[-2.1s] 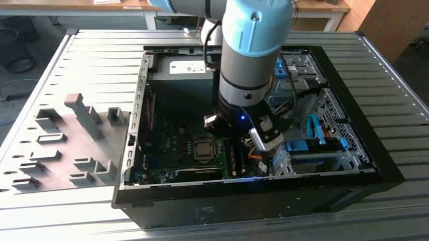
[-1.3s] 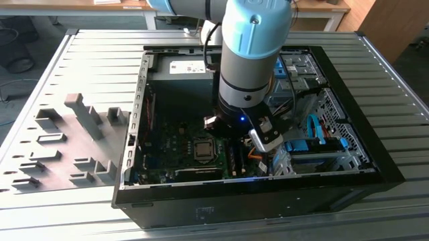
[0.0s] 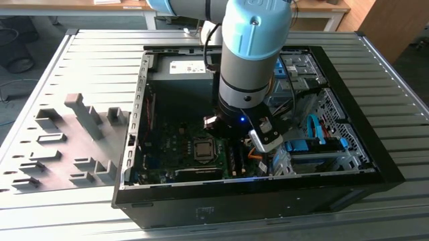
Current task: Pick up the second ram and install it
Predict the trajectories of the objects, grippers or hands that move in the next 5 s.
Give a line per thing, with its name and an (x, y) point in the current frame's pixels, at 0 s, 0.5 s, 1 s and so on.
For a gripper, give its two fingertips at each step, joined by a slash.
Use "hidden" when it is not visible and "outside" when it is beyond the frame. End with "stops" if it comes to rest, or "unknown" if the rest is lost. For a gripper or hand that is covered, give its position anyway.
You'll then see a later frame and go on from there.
gripper: (237, 143)/(232, 143) (238, 140)/(233, 140) (239, 136)/(233, 136) (238, 132)/(234, 132) (236, 131)/(236, 131) (236, 131)/(236, 131) (236, 131)/(236, 131) (236, 131)/(236, 131) (235, 129)/(235, 129) (234, 126)/(234, 126) (232, 123)/(232, 123)

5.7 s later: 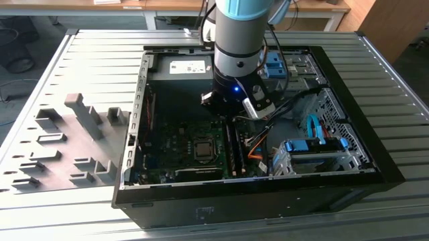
gripper: (231, 123)/(230, 123) (230, 123)/(230, 124) (230, 124)/(230, 124) (230, 124)/(230, 124) (231, 121)/(230, 121) (232, 127)/(231, 127) (233, 135)/(233, 135) (234, 142)/(234, 142) (236, 150)/(235, 150) (236, 154)/(236, 154) (236, 155)/(236, 155)

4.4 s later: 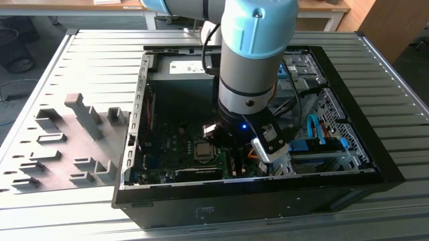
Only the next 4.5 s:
gripper: (236, 153)/(236, 153) (236, 155)/(236, 155) (236, 156)/(236, 156) (236, 157)/(236, 157) (236, 156)/(236, 156) (236, 154)/(236, 154) (235, 147)/(235, 147) (233, 139)/(233, 139) (234, 137)/(233, 137) (235, 132)/(234, 132)

